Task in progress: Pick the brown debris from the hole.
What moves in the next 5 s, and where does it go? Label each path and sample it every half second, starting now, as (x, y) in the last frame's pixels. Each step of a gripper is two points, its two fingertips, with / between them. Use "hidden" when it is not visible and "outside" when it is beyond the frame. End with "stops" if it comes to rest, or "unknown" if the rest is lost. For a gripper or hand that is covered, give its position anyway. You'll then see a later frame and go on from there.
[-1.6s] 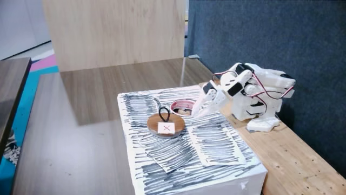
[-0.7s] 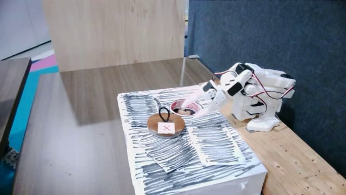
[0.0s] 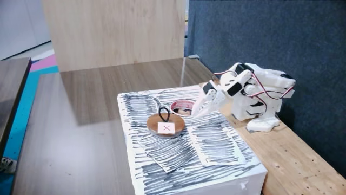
gripper: (192, 115)/(192, 115) (182, 95)/(182, 95) (177, 71)/(177, 71) (178, 88)/(175, 88) (180, 93)/(177, 93) (185, 91)/(182, 92) (190, 99)/(187, 99) (187, 101)/(184, 101) (187, 101)/(181, 102) (188, 106)/(182, 107) (186, 106)/(180, 107)

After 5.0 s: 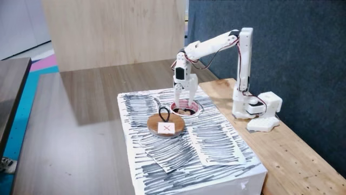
brown debris: (184, 112) (184, 112) (184, 112) (184, 112) (184, 112) (184, 112) (184, 112) (184, 112) (184, 112) (182, 109) (183, 102)
gripper: (186, 106)/(180, 107) (189, 110)/(183, 111) (188, 112)/(182, 112) (183, 112)/(177, 112) (182, 112)/(176, 112) (180, 113)/(174, 113) (180, 114)/(174, 114) (182, 117)/(176, 117) (183, 118)/(177, 118) (182, 118)/(181, 118) (172, 103)/(171, 103)

